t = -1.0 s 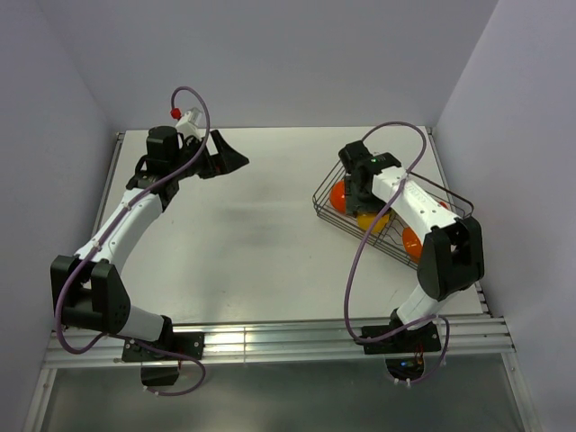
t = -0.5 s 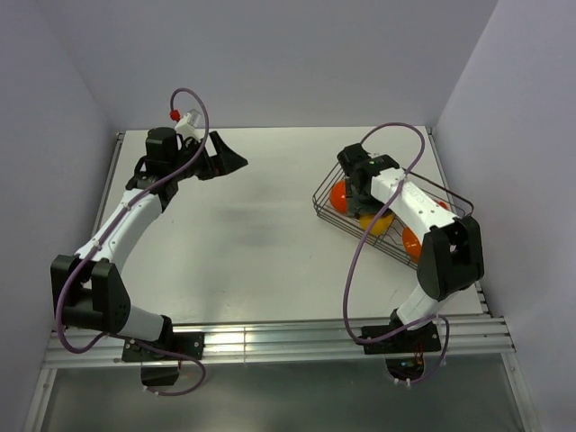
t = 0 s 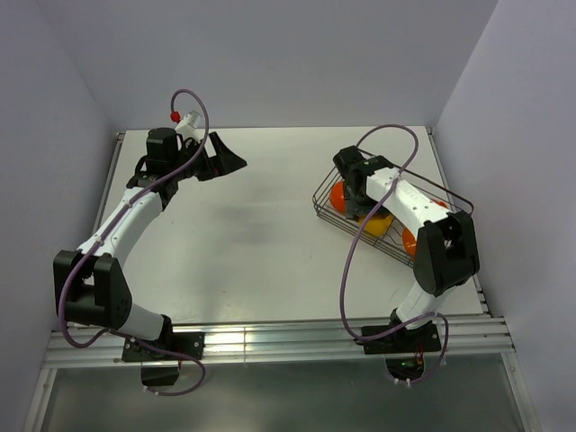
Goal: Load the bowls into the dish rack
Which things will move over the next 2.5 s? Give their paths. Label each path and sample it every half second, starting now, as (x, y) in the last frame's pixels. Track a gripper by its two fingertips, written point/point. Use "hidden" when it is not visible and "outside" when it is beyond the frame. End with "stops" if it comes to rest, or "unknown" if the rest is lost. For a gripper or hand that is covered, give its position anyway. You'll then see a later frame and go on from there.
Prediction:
robot's left gripper: (226, 168)/(245, 162) (226, 169)/(246, 163) (228, 170)/(247, 164) (223, 166)/(244, 165) (200, 183)/(224, 190) (190, 200)/(216, 208)
robot's right gripper: (360, 220)/(384, 217) (354, 222)/(384, 217) (344, 214)/(375, 208) (341, 174)/(371, 166) (328, 191)/(349, 184) (326, 212)/(346, 203)

